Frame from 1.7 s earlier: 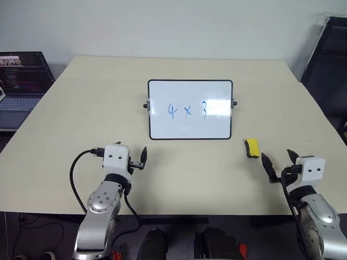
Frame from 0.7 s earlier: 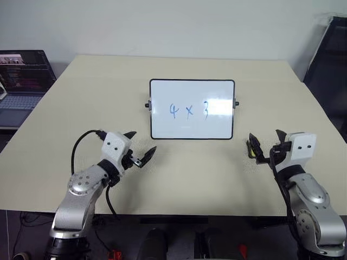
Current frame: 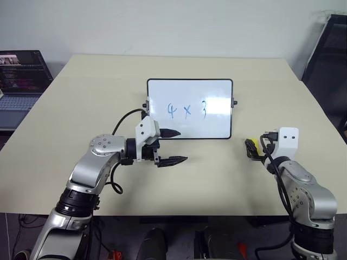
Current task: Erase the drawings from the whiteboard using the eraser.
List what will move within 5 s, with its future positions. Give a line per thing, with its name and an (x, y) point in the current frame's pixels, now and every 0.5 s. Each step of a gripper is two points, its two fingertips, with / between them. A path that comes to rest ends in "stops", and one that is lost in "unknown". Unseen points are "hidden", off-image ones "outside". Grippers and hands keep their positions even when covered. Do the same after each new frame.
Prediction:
yellow and black eraser: (252, 148) (252, 141) (252, 135) (237, 126) (224, 123) (211, 120) (205, 109) (207, 111) (207, 115) (206, 101) (206, 114)
left gripper: (181, 134)/(188, 158) (177, 128)/(187, 150) (173, 123)/(185, 143) (169, 116)/(183, 135) (167, 113)/(182, 131) (166, 110)/(181, 128) (165, 111)/(181, 129) (166, 113)/(182, 131) stops
right gripper: (246, 139)/(264, 137) (243, 134)/(260, 134) (241, 130)/(256, 131) (226, 123)/(241, 123) (215, 122)/(228, 120) (204, 121)/(215, 117) (198, 111)/(209, 106) (200, 113)/(211, 108) (201, 117)/(212, 111) (199, 103)/(211, 98) (200, 116)/(211, 110)

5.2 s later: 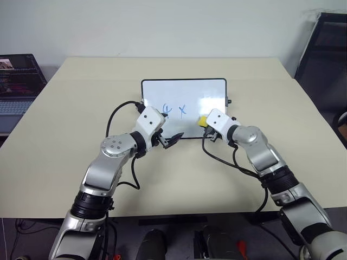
yellow and black eraser: (206, 123) (203, 119) (204, 113) (207, 125) (207, 123) (189, 108) (191, 114) (192, 112) (193, 109) (192, 110) (190, 111)
left gripper: (168, 115)/(184, 133) (168, 115)/(184, 133) (154, 119)/(172, 133) (146, 120)/(165, 132) (141, 120)/(160, 131) (147, 117)/(165, 129) (150, 117)/(168, 131) (151, 118)/(169, 131) (152, 119)/(169, 132) stops
right gripper: (201, 126)/(211, 119) (197, 121)/(208, 115) (194, 113)/(207, 109) (196, 123)/(210, 121) (195, 120)/(209, 119) (181, 109)/(193, 104) (184, 117)/(195, 110) (186, 115)/(196, 108) (187, 112)/(197, 105) (187, 114)/(196, 107) (185, 115)/(194, 108)

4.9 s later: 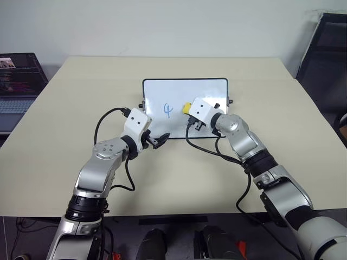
yellow and black eraser: (191, 110) (186, 117) (190, 117) (203, 123) (216, 128) (200, 112) (179, 101) (171, 107) (171, 107) (174, 101) (173, 114)
left gripper: (153, 120)/(170, 133) (153, 121)/(170, 134) (147, 119)/(166, 132) (140, 120)/(160, 130) (133, 117)/(154, 125) (129, 113)/(149, 121) (134, 116)/(153, 126) (141, 118)/(159, 130) (144, 120)/(161, 132) (145, 121)/(162, 135) (145, 122)/(162, 136)
right gripper: (185, 113)/(195, 106) (181, 120)/(190, 113) (181, 119)/(193, 113) (191, 121)/(205, 119) (204, 124)/(219, 123) (187, 110)/(202, 108) (170, 102)/(183, 97) (165, 110)/(175, 103) (165, 111)/(175, 102) (169, 104)/(178, 97) (169, 118)/(177, 109)

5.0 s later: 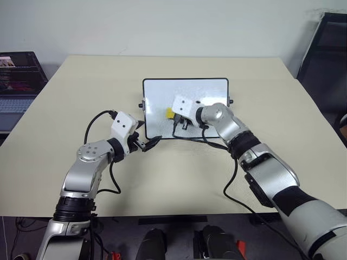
yellow and black eraser: (173, 114) (174, 110) (173, 109) (168, 112) (176, 111) (188, 109) (231, 126) (252, 143) stops
left gripper: (145, 122)/(162, 136) (146, 122)/(163, 136) (145, 122)/(162, 135) (146, 123)/(163, 137) (147, 123)/(164, 138) (149, 124)/(166, 138) (180, 123)/(192, 143) (212, 131)/(216, 157) (223, 136)/(225, 163) (207, 125)/(215, 149) (152, 127)/(171, 139)
right gripper: (169, 118)/(177, 109) (170, 114)/(178, 106) (169, 113)/(177, 105) (165, 116)/(172, 107) (172, 115)/(180, 107) (182, 113)/(191, 105) (222, 125)/(236, 123) (244, 139)/(258, 139) (246, 141)/(260, 139) (238, 132)/(262, 130) (242, 137)/(268, 134)

